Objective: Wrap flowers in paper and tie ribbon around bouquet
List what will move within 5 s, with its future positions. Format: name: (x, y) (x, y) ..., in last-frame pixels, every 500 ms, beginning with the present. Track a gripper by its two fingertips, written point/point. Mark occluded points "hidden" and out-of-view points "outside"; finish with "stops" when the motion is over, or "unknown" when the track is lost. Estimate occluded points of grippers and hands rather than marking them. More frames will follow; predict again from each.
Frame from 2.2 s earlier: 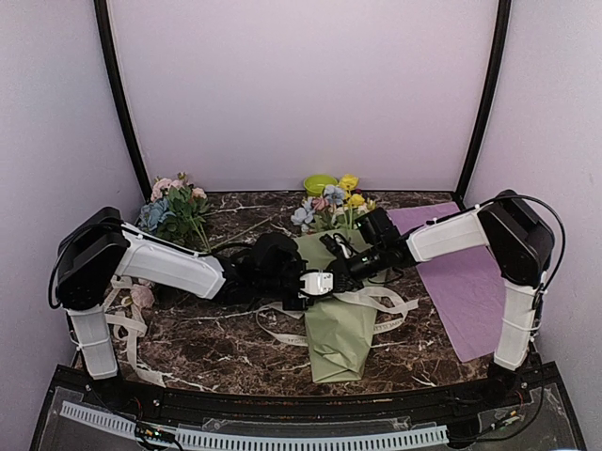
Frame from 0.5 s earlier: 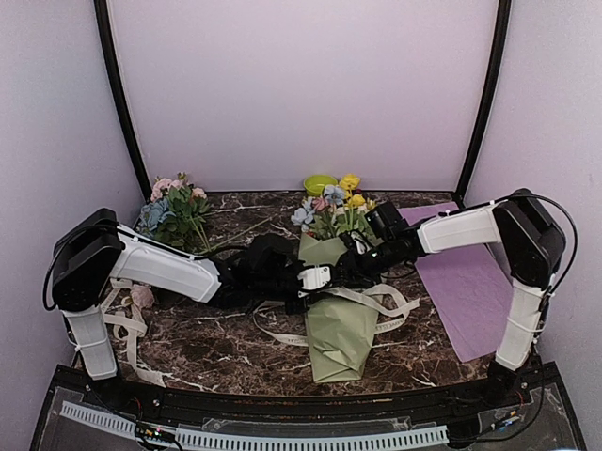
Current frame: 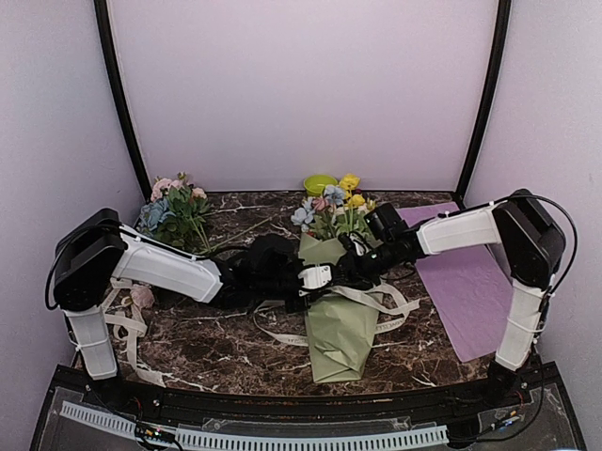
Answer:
robot's left gripper: (328, 284)/(329, 292) (323, 296)/(323, 296) (330, 296)/(330, 297) (335, 278)/(336, 285) (325, 276)/(328, 290) (325, 288)/(325, 288) (323, 293)/(323, 294) (324, 290)/(325, 291) stops
robot's right gripper: (327, 284)/(337, 288) (333, 274)/(346, 278) (332, 281)/(343, 284) (327, 284)/(337, 287) (326, 283)/(334, 286) (326, 283)/(335, 286) (341, 262)/(353, 266) (378, 292)/(392, 292) (387, 320)/(405, 317) (377, 314)/(394, 308) (375, 305)/(394, 297)

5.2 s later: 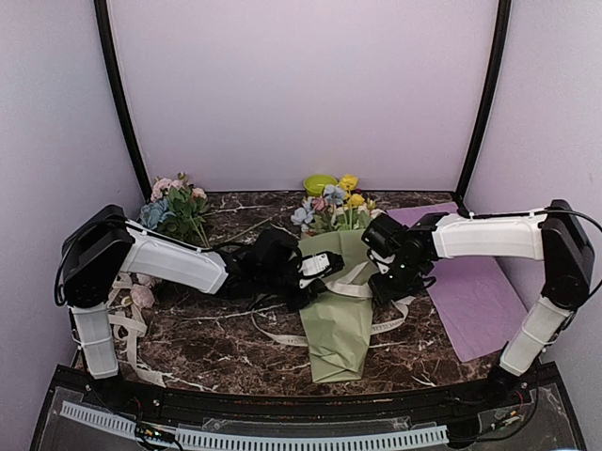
cream printed ribbon: (343, 302) (342, 301) (341, 300) (341, 300) (341, 298) stops
robot's left gripper: (326, 289)/(326, 290) (325, 288)/(325, 289) (324, 287)/(324, 288) (323, 286)/(323, 287) (323, 285)/(324, 286) (323, 284)/(324, 285) (329, 271)/(330, 272) (327, 269)/(327, 270) (322, 281)/(322, 281) stops
robot's right gripper: (375, 303)/(396, 294) (379, 293)/(395, 287) (358, 282)/(370, 276) (346, 294)/(358, 287) (351, 290)/(359, 285) (356, 285)/(357, 285) (355, 243)/(356, 243) (341, 239)/(342, 238) (347, 246)/(355, 242) (371, 245)/(384, 242) (377, 280)/(379, 279)

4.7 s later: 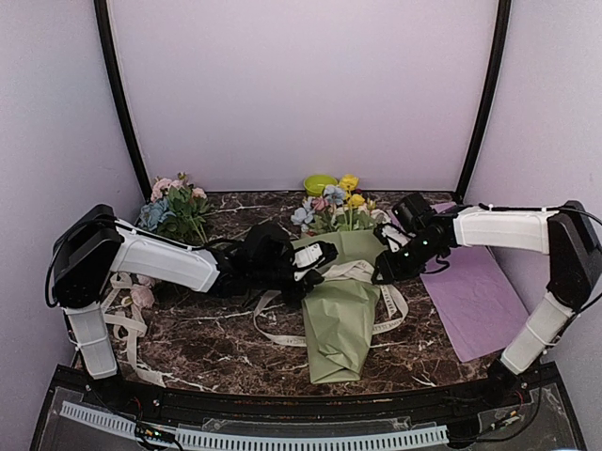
cream printed ribbon: (341, 294) (341, 293) (339, 288) (339, 288) (336, 291) (335, 296) (336, 298) (334, 302) (331, 303) stops
robot's left gripper: (322, 280)/(323, 280) (322, 280)/(323, 280) (324, 278)/(324, 279) (325, 265)/(325, 266) (320, 251)/(320, 252) (317, 260)/(318, 261) (320, 262)/(320, 262) (319, 266)/(320, 266) (308, 261)/(320, 282) (304, 256)/(313, 276) (336, 329)/(337, 335)
robot's right gripper: (373, 280)/(387, 277) (380, 275)/(380, 274) (358, 241)/(358, 241) (353, 258)/(353, 258) (353, 290)/(353, 290) (347, 302)/(349, 302) (346, 300)/(349, 301) (344, 312)/(345, 312) stops

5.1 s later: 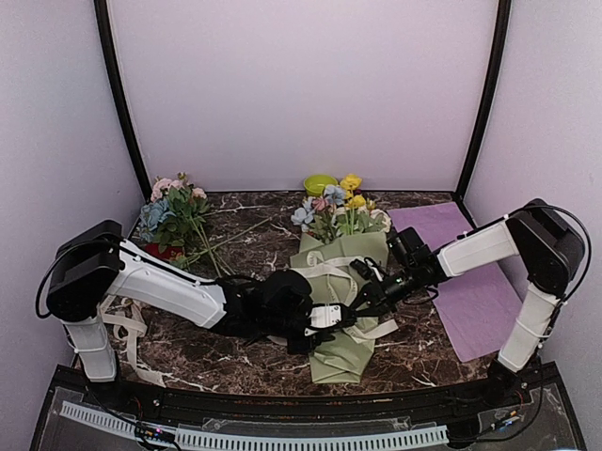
robot's left gripper: (333, 333)/(333, 339) (326, 340)/(327, 345) (326, 340)/(327, 345) (326, 339)/(326, 344) (325, 339)/(326, 344) (326, 338)/(327, 345) (330, 325)/(334, 345) (333, 311)/(340, 330) (331, 320)/(331, 321) stops
robot's right gripper: (347, 314)/(348, 315) (356, 294)/(367, 296) (362, 303)/(372, 302) (347, 335)/(358, 331) (351, 331)/(352, 331) (355, 312)/(355, 312) (349, 315)/(350, 315) (349, 316)/(349, 316) (343, 312)/(353, 311) (353, 264)/(365, 269) (335, 267)/(343, 273)

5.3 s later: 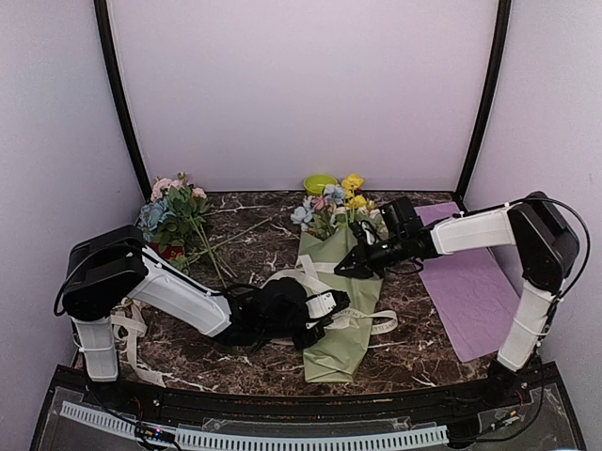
green paper-wrapped bouquet: (339, 277) (339, 276) (339, 274) (335, 270) (322, 258) stops
cream printed ribbon: (326, 299) (331, 295) (334, 291) (324, 283) (307, 286) (323, 291) stops
robot's left gripper: (330, 320)/(331, 321) (316, 314)/(316, 314) (298, 302)/(298, 302) (208, 259)/(208, 259) (136, 270)/(136, 270) (163, 261)/(163, 261) (179, 246)/(205, 246) (249, 294)/(260, 314) (253, 292)/(260, 315) (257, 299)/(258, 299) (260, 273)/(260, 274)
robot's right gripper: (335, 271)/(336, 272) (394, 258)/(395, 258) (442, 259)/(443, 260) (501, 260)/(501, 261) (525, 275)/(525, 276) (515, 269)/(515, 269) (426, 262)/(458, 275) (346, 304)/(373, 288) (344, 302)/(359, 288) (354, 288)/(355, 288) (356, 285)/(357, 285)

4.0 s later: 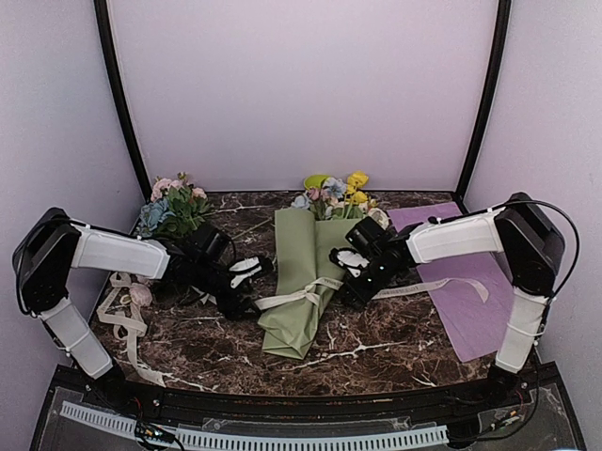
green paper-wrapped bouquet: (319, 257) (319, 257) (319, 257) (320, 255) (327, 245) (334, 244) stops
cream printed ribbon: (325, 292) (325, 291) (325, 290) (325, 288) (325, 288) (335, 293) (342, 295) stops
robot's left gripper: (253, 291)/(260, 315) (257, 301)/(257, 301) (259, 273)/(260, 274) (254, 271)/(254, 271) (247, 290)/(247, 290) (285, 314)/(285, 314) (323, 283)/(323, 283) (307, 269)/(307, 271) (301, 274)/(301, 275) (301, 281)/(301, 282) (286, 268)/(292, 288)
robot's right gripper: (343, 303)/(361, 287) (354, 290)/(354, 290) (357, 286)/(357, 285) (372, 284)/(372, 284) (412, 293)/(412, 294) (423, 282)/(431, 283) (356, 254)/(371, 249) (314, 253)/(322, 245) (307, 277)/(313, 269) (300, 282)/(301, 280) (308, 278)/(308, 278)

